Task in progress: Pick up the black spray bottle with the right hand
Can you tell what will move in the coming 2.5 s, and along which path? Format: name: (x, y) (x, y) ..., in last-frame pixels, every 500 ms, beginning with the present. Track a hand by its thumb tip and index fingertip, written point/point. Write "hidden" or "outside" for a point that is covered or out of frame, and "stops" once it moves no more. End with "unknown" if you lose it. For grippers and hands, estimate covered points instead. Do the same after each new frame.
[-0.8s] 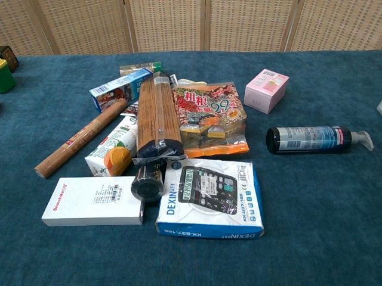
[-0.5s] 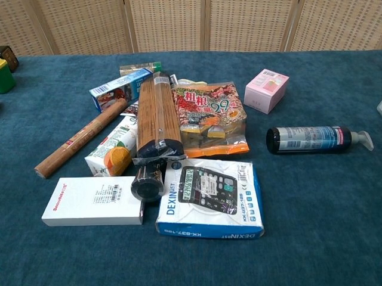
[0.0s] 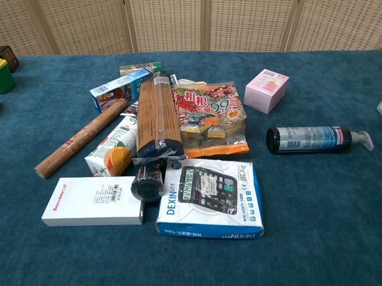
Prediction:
black spray bottle: (313, 139) (313, 139) (313, 139) (313, 139) (328, 137) (327, 95)
five-fingered robot hand: outside (332, 141)/(305, 89) (316, 155)/(292, 108) (315, 162)/(289, 119) (317, 151)/(306, 119) (315, 113)/(301, 76)

